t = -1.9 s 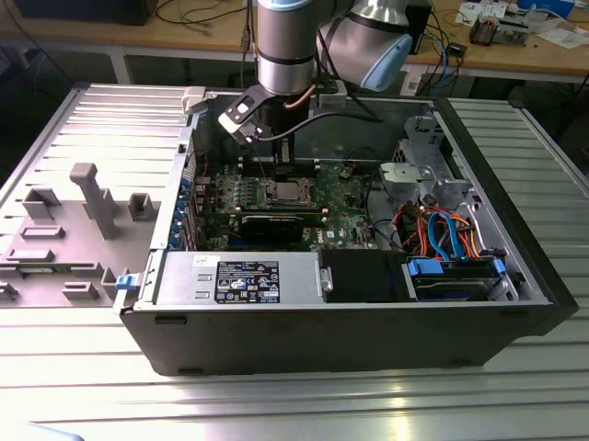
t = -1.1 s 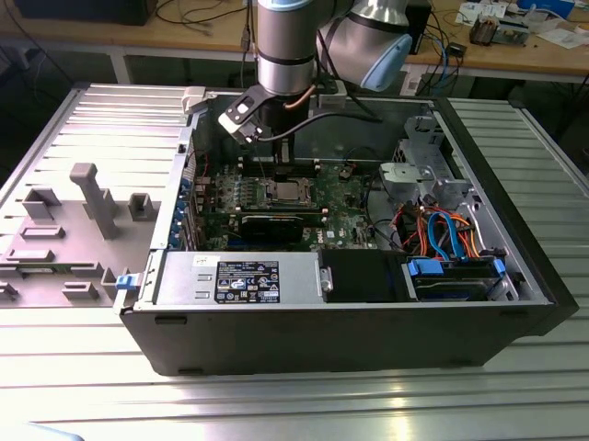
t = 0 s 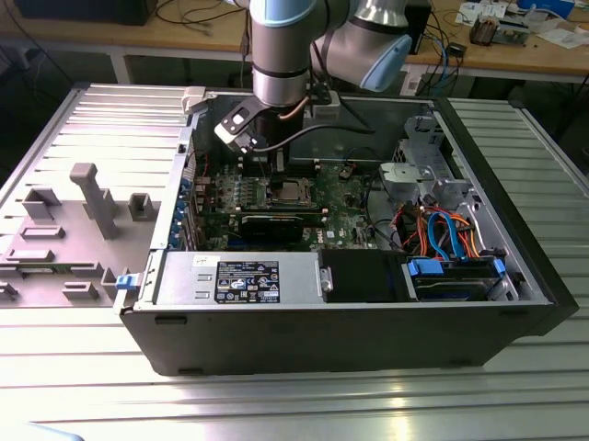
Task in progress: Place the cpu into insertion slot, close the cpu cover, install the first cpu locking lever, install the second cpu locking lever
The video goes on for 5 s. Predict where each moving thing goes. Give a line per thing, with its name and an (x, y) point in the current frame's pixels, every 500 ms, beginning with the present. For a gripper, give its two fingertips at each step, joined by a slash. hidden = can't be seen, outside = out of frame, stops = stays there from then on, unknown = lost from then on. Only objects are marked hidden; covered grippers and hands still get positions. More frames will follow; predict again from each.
gripper: (275, 198)/(275, 197) (274, 200)/(274, 200) (274, 201)/(274, 200) (274, 199)/(274, 199) (276, 198)/(276, 198) (285, 199)/(285, 198) (287, 199)/(287, 198) (287, 199)/(287, 198) (287, 199)/(287, 198) (287, 196)/(287, 196) (288, 189)/(287, 189)

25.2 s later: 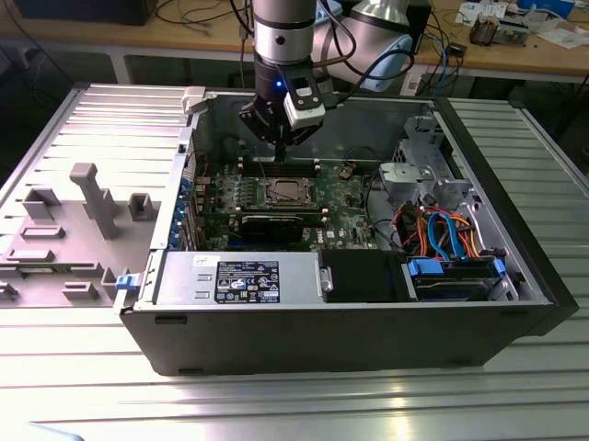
gripper: (279, 170)/(279, 170) (279, 170)/(279, 170) (279, 170)/(279, 170) (277, 170)/(277, 170) (272, 170)/(272, 170) (272, 171)/(271, 171) (271, 171)/(271, 171) (271, 171)/(271, 171) (271, 171)/(271, 171) (266, 171)/(266, 171) (262, 171)/(262, 171)

